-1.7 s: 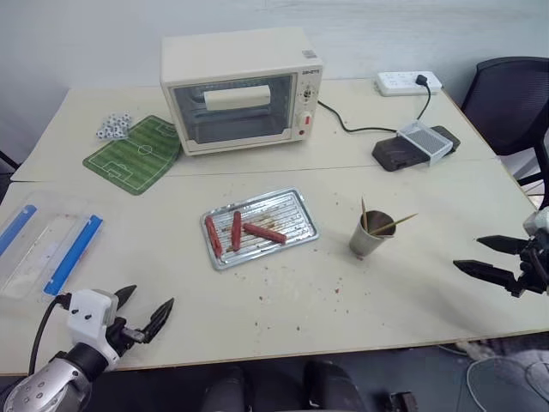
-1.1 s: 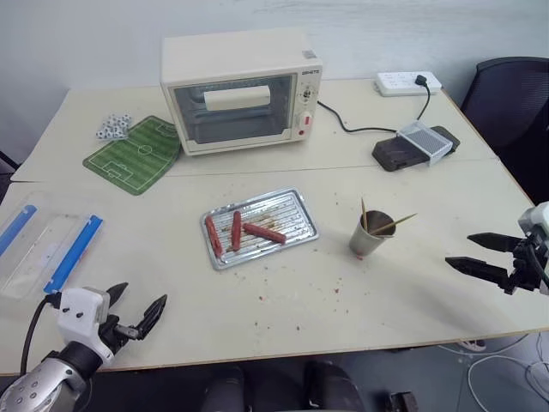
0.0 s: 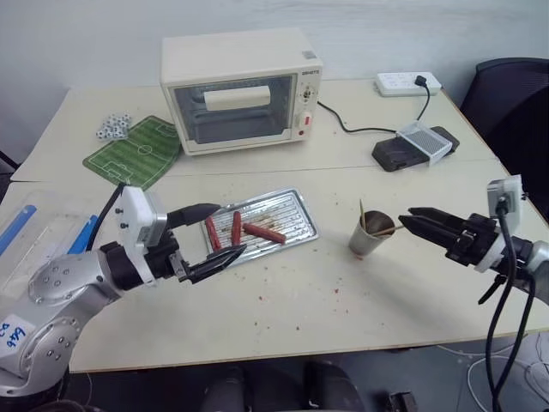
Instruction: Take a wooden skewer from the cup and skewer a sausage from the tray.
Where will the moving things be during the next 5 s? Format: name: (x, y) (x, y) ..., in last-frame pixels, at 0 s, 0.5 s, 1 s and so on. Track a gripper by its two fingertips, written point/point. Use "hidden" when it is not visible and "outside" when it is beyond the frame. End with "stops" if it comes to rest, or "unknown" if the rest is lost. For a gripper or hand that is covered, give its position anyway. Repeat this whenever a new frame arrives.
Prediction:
wooden skewer: (383, 232) (383, 232) (383, 232) (380, 233) (362, 237) (363, 261) (362, 272) stops
metal cup: (371, 234) (370, 234) (370, 234) (368, 236) (350, 245) (354, 273) (357, 286) stops
wooden skewer: (364, 225) (363, 225) (363, 225) (361, 226) (347, 234) (352, 265) (353, 291) stops
left gripper: (220, 206)/(247, 245) (229, 197)/(255, 237) (236, 190)/(262, 230) (239, 187)/(264, 226) (238, 185)/(263, 224) (237, 184)/(262, 223) (239, 184)/(263, 225) (258, 212)/(272, 257) (269, 221)/(279, 269) (272, 219)/(280, 270) (271, 215)/(280, 265)
right gripper: (408, 209)/(398, 217) (420, 215)/(411, 219) (416, 218)/(409, 221) (397, 220)/(394, 222) (386, 217)/(383, 218) (381, 212)/(378, 215) (387, 208)/(383, 211) (407, 239)/(399, 249) (383, 254)/(375, 266) (375, 253)/(366, 265) (369, 251)/(364, 259)

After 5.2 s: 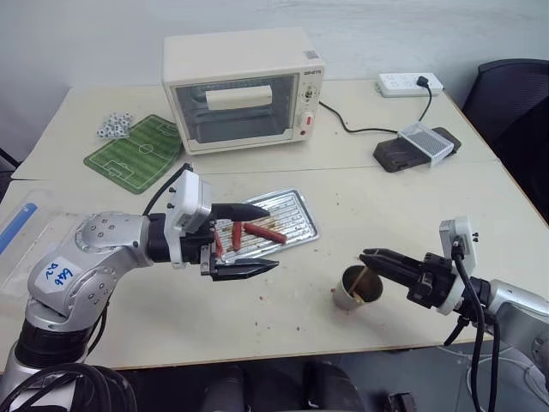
wooden skewer: (360, 275) (358, 257) (367, 178) (317, 174) (281, 163) (271, 153) (269, 151) (269, 149) (270, 146) (254, 150) (210, 167)
metal cup: (358, 288) (351, 293) stops
left gripper: (270, 214)/(280, 263) (270, 207)/(280, 256) (264, 194)/(279, 240) (238, 188)/(263, 228) (236, 178)/(268, 213) (242, 165)/(274, 192) (249, 163)/(270, 180) (253, 156)/(268, 168) (258, 150)/(266, 157) (246, 152)/(250, 156) (202, 168)/(207, 172)
right gripper: (363, 251)/(359, 256) (374, 217)/(372, 221) (401, 117)/(398, 121) (342, 116)/(340, 120) (303, 109)/(301, 113) (296, 102)/(294, 105) (295, 101)/(293, 104) (296, 100)/(294, 103) (297, 98)/(295, 102) (298, 107)/(294, 115) (296, 135)/(288, 150)

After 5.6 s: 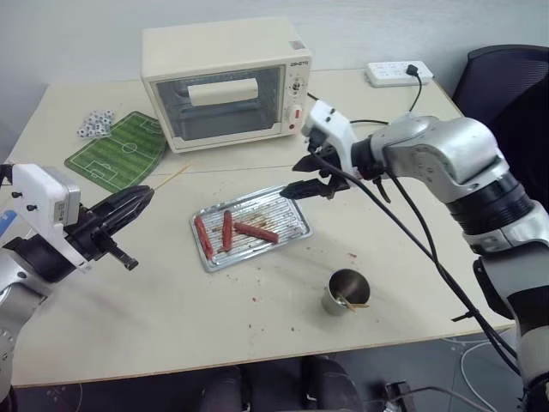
wooden skewer: (158, 187) (159, 189) (162, 187) (160, 189) (166, 185) (166, 180) (191, 200) (238, 215) (248, 208) stops
red sausage: (256, 233) (253, 233) (248, 233) (250, 231) (250, 230) (248, 231) (294, 197) (316, 202) (320, 208) (321, 204) (317, 209)
left gripper: (149, 186)/(154, 191) (148, 191)/(152, 195) (150, 191)/(154, 195) (149, 193)/(154, 197) (154, 190)/(159, 194) (154, 185)/(158, 189) (180, 199)/(183, 204) (220, 210)/(221, 217) (225, 204)/(226, 211) (227, 205)/(227, 212) (230, 204)/(231, 211)
right gripper: (293, 168)/(280, 193) (270, 197)/(263, 219) (258, 223)/(254, 240) (261, 226)/(258, 238) (262, 225)/(259, 237) (261, 226)/(258, 237) (307, 191)/(306, 203) (333, 196)/(333, 209) (336, 202)/(336, 215) (338, 198)/(338, 212) (333, 202)/(333, 215)

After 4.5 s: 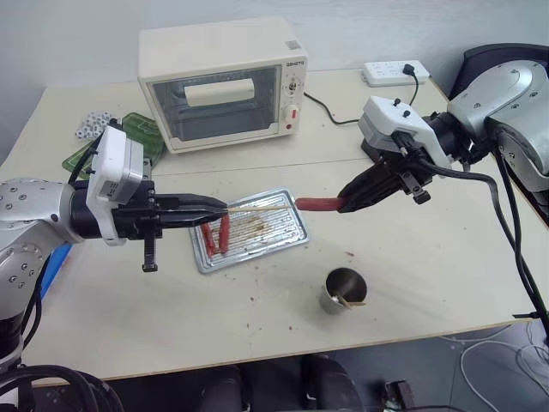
wooden skewer: (250, 209) (252, 208) (250, 211) (254, 208) (255, 206) (255, 203) (257, 203) (260, 204) (263, 204) (268, 207) (115, 175)
red sausage: (321, 204) (317, 209) (318, 205) (318, 203) (317, 204) (316, 205) (315, 206) (312, 205) (310, 204) (303, 208) (144, 152)
left gripper: (227, 205)/(227, 212) (230, 204)/(231, 211) (228, 206)/(229, 213) (232, 204)/(232, 211) (232, 202)/(232, 208) (233, 199)/(233, 206) (235, 199)/(235, 205) (238, 199)/(238, 206) (241, 200)/(242, 207) (245, 203)/(246, 209) (100, 181)/(105, 186)
right gripper: (338, 198)/(338, 212) (333, 202)/(333, 215) (335, 199)/(335, 213) (334, 198)/(334, 211) (333, 199)/(333, 213) (332, 200)/(332, 214) (331, 201)/(330, 214) (328, 200)/(328, 214) (326, 199)/(325, 213) (311, 193)/(320, 217) (331, 115)/(329, 156)

